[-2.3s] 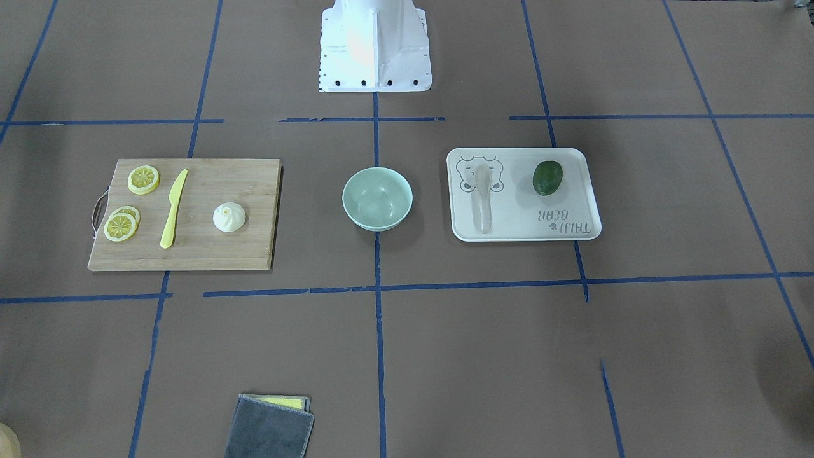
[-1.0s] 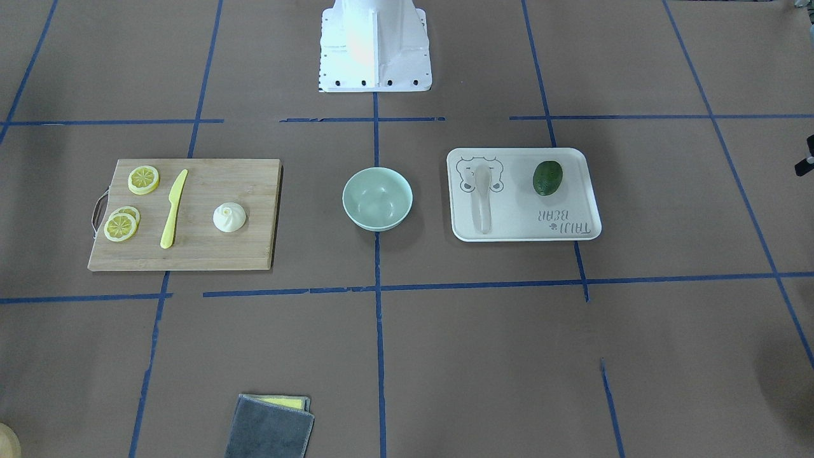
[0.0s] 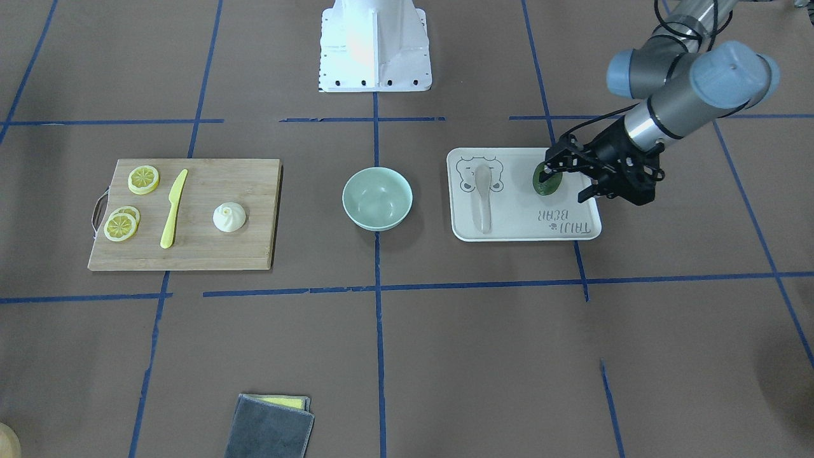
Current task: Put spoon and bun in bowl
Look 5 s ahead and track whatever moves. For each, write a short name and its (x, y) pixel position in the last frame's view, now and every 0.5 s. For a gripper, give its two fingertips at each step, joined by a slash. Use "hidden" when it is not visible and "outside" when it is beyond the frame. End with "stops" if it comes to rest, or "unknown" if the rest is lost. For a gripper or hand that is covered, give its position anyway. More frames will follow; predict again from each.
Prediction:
white spoon: (483, 198) (483, 198) (483, 198) (481, 198) (464, 196) (448, 193) (411, 196) (385, 202) (382, 210) (379, 216) (379, 216)
robot's left gripper: (580, 200)/(545, 181) (528, 212)/(488, 200) (506, 214)/(469, 203) (497, 214)/(468, 206) (482, 212)/(475, 210) (466, 204)/(459, 202) (391, 203)/(382, 201) (375, 215)/(367, 214) (403, 227)/(367, 220) (460, 222)/(414, 210) (504, 224)/(460, 210)
robot's right gripper: outside outside outside outside outside outside outside outside outside (78, 193)/(29, 205) (219, 210)/(174, 214)

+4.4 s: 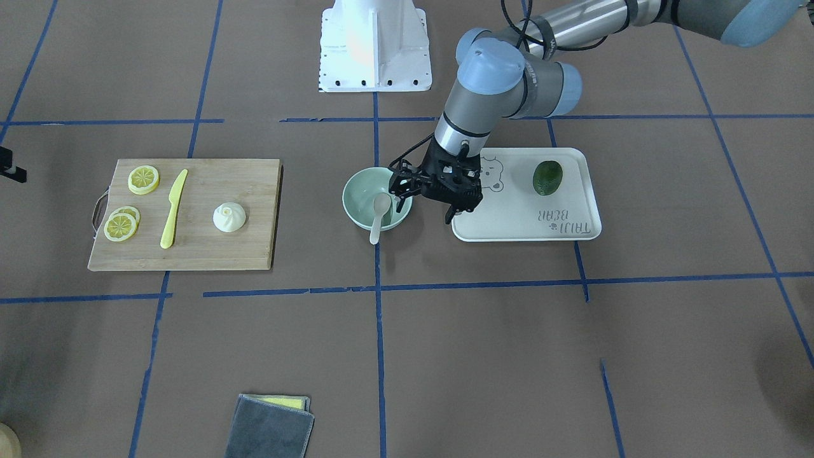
white bun: (229, 216) (229, 216) (229, 216) (229, 217) (232, 218) (277, 206) (323, 194) (352, 190) (365, 195) (371, 197) (371, 197)
robot's left gripper: (449, 224)/(404, 212) (498, 224)/(453, 210) (508, 223)/(464, 210) (509, 224)/(465, 211) (511, 225)/(468, 212) (511, 224)/(467, 211) (511, 219)/(467, 205) (514, 212)/(470, 197) (515, 213)/(471, 198) (521, 214)/(477, 199) (607, 231)/(559, 212)
robot's right gripper: (40, 185)/outside (202, 209)/(157, 214) (242, 210)/(197, 213) (245, 216)/(204, 217) (239, 221)/(222, 221) (249, 217)/(241, 217) (312, 202)/(303, 202) (370, 182)/(357, 180) (381, 185)/(359, 183) (380, 179)/(338, 176) (249, 188)/(206, 184)

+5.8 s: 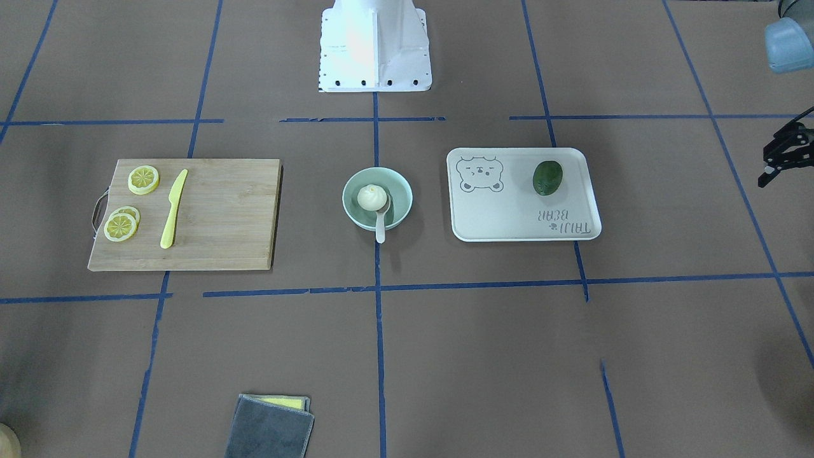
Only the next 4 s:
robot's left gripper: outside/(762, 185) outside/(779, 172) outside/(788, 176) outside/(799, 169) outside/(808, 171) stops

